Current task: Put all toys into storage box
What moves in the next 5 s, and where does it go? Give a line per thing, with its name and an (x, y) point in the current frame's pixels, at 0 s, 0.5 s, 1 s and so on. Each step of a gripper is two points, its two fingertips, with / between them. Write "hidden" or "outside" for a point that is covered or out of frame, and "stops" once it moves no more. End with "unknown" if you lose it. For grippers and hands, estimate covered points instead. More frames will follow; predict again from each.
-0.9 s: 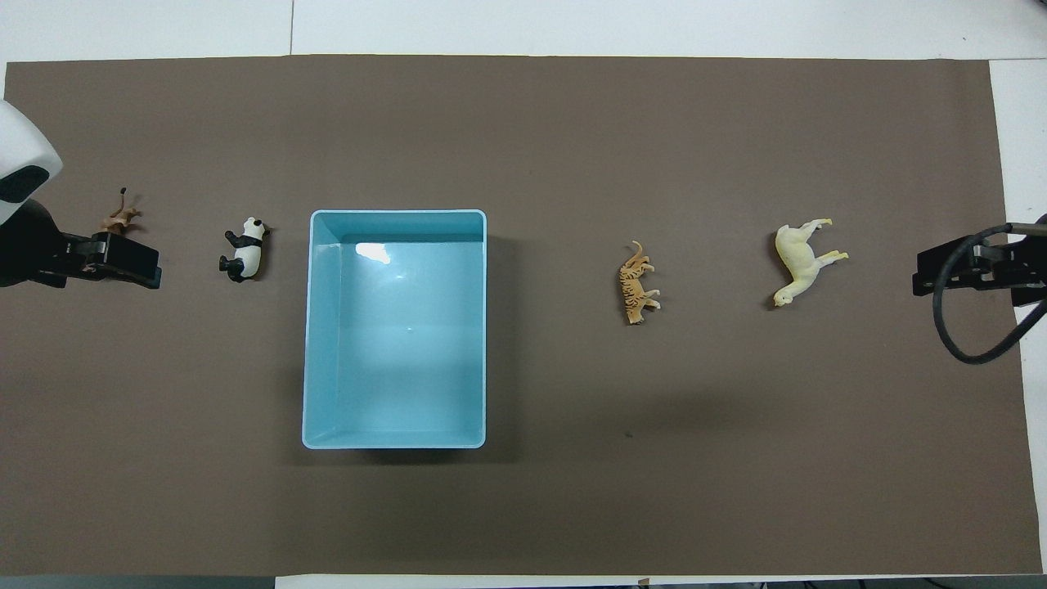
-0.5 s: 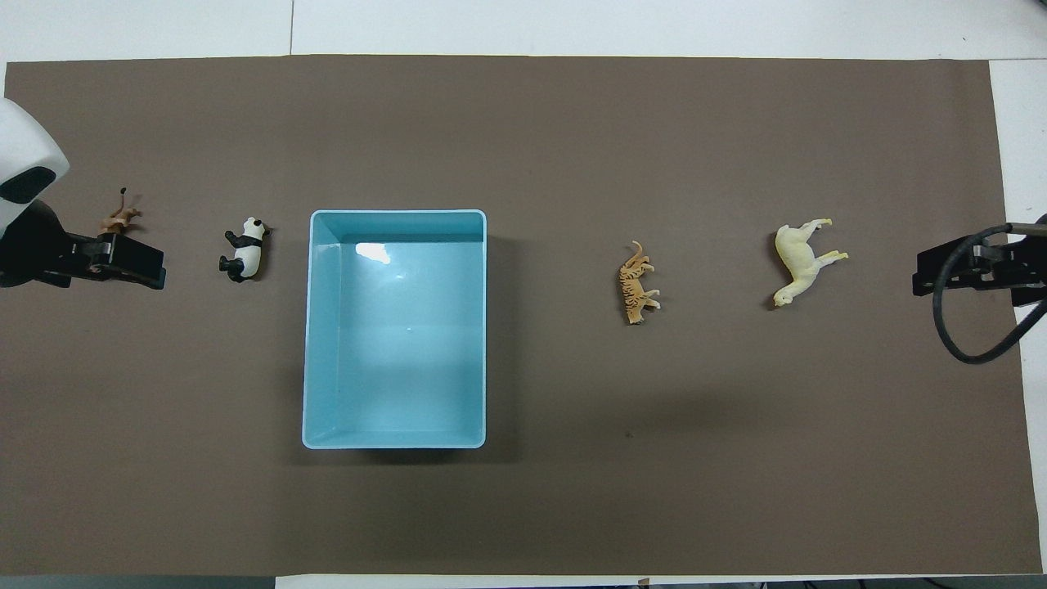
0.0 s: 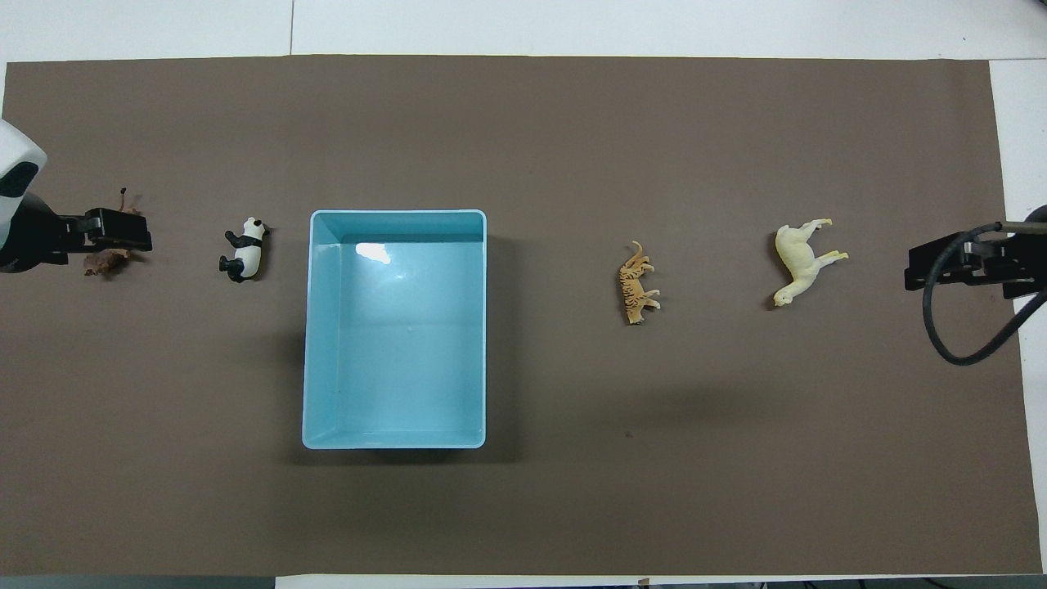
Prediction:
toy panda: (245, 250) (245, 250) (245, 250) (245, 250) (243, 247) (233, 233) (277, 225) (407, 311) (427, 337) hidden hidden
cream toy llama: (802, 260) (802, 260) (802, 260) (802, 260) (802, 260) (802, 257) (807, 254) (791, 235) (669, 226) (430, 319) (398, 366)
robot's left gripper: (137, 238)/(58, 252) (202, 231)/(137, 239) (249, 245)/(190, 249) (260, 253)/(204, 257) (262, 259)/(221, 261) (247, 249)/(215, 252) (274, 231)/(237, 242) (407, 285)/(359, 302) (353, 262)/(289, 285) (171, 237)/(102, 247) (116, 233)/(47, 238)
robot's right gripper: (1005, 284)/(912, 277) (935, 237)/(862, 252) (858, 220)/(801, 247) (835, 227)/(784, 255) (820, 226)/(770, 253) (832, 229)/(783, 253) (814, 240)/(790, 250) (799, 223)/(774, 232) (671, 220)/(643, 221) (449, 309)/(419, 305) (403, 372)/(357, 360)

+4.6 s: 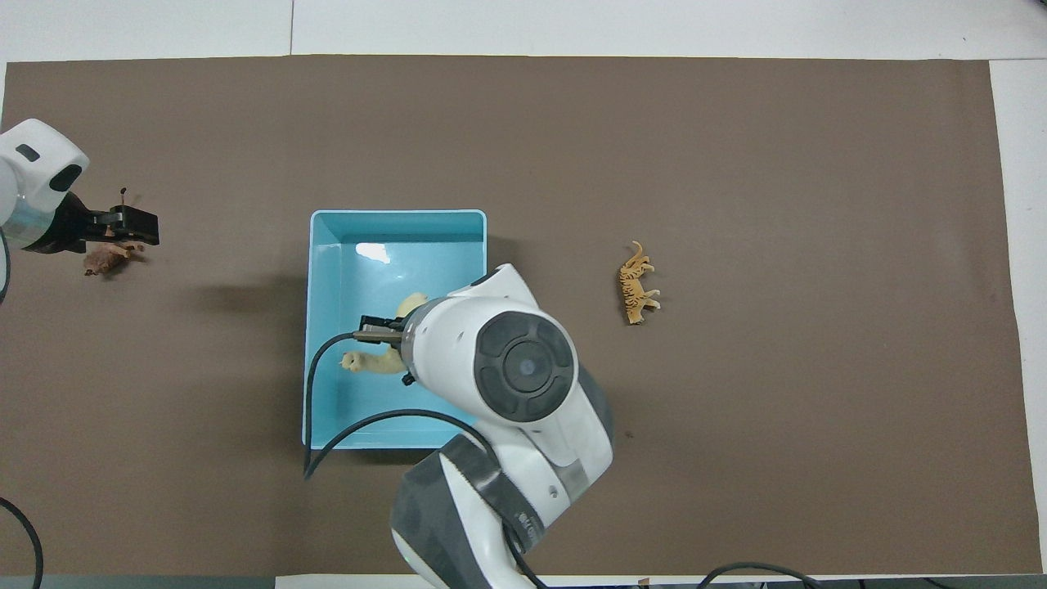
cream toy llama: (394, 340) (399, 372) (404, 404) stops
brown toy lion: (113, 240) (113, 240) (113, 240) (113, 240) (113, 239) (128, 231) (275, 229) (355, 294) (371, 326) stops
orange toy tiger: (636, 286) (636, 286) (636, 286) (636, 286) (636, 286) (637, 286) (640, 286) (639, 267) (542, 262) (414, 339) (438, 347)
robot's left gripper: (146, 234)/(77, 243) (112, 233)/(43, 237) (129, 227)/(65, 229) (125, 224)/(64, 226) (129, 227)/(82, 230) (126, 218)/(103, 222) (263, 196)/(241, 210) (357, 242)/(327, 266) (214, 238)/(141, 272) (112, 281)/(22, 292) (148, 283)/(62, 286)
robot's right gripper: (424, 331)/(393, 326) (410, 368)/(353, 352) (547, 261)/(480, 246) (647, 249)/(587, 248) (662, 267)/(605, 268) (669, 268)/(613, 269) (656, 275)/(621, 275) (644, 269)/(625, 269) (550, 253)/(527, 249) (419, 342)/(387, 338) (466, 299)/(398, 276)

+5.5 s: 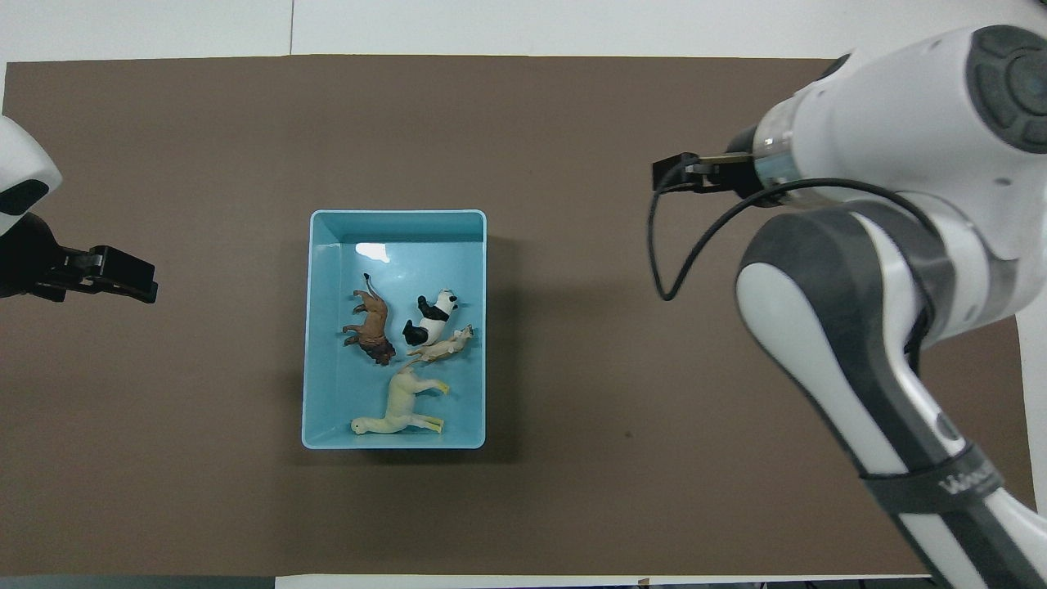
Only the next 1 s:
robot's right gripper: (735, 184)/(662, 183) (919, 199)/(838, 207) (1006, 273)/(913, 277)

